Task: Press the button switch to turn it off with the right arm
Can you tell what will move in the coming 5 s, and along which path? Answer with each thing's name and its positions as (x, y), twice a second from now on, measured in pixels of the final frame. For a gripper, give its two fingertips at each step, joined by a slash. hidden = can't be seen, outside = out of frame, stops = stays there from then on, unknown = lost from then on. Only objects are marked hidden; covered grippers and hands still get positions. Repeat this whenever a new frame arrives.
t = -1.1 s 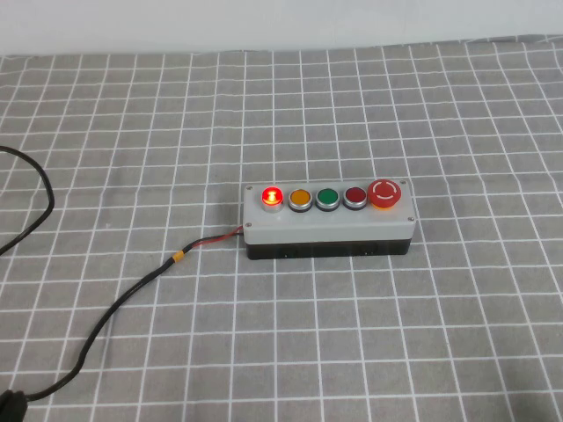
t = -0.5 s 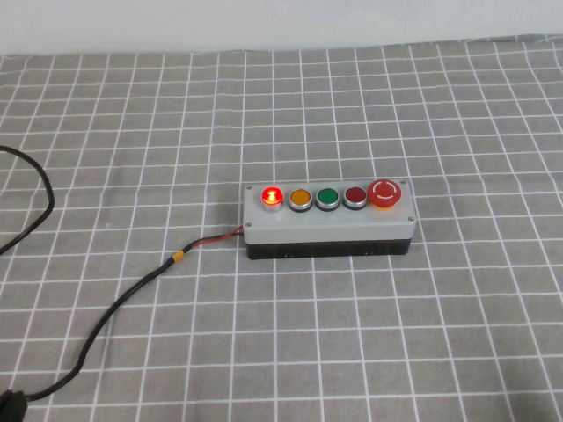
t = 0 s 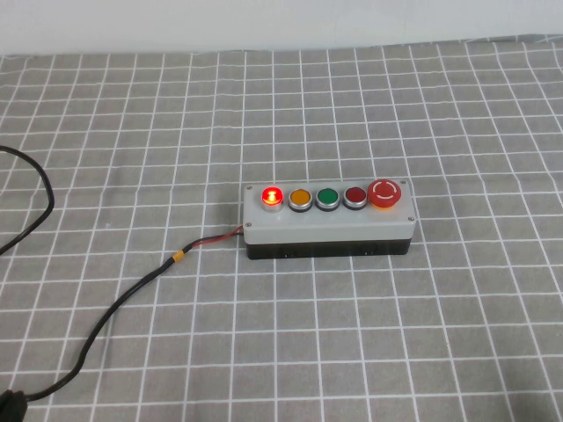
robot's right gripper: outside outside outside (546, 303)/(546, 303) (360, 218)/(360, 218) (273, 183)/(273, 183) (268, 182)/(268, 182) (273, 190)/(273, 190) (268, 197)/(268, 197) (278, 161)/(278, 161) (390, 179)/(390, 179)

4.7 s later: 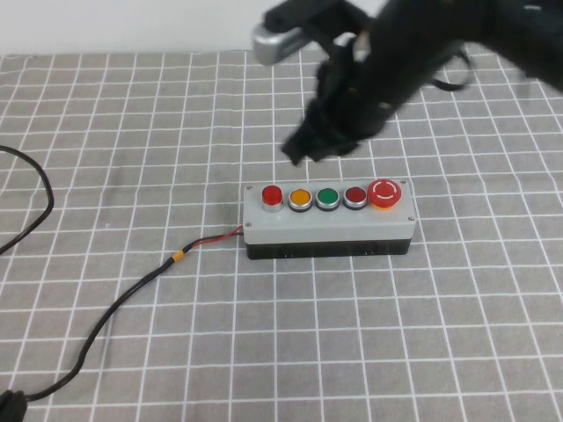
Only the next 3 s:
robot's right gripper: (310, 150)/(310, 150) (453, 219)/(453, 219) (510, 320)/(510, 320) outside outside outside outside

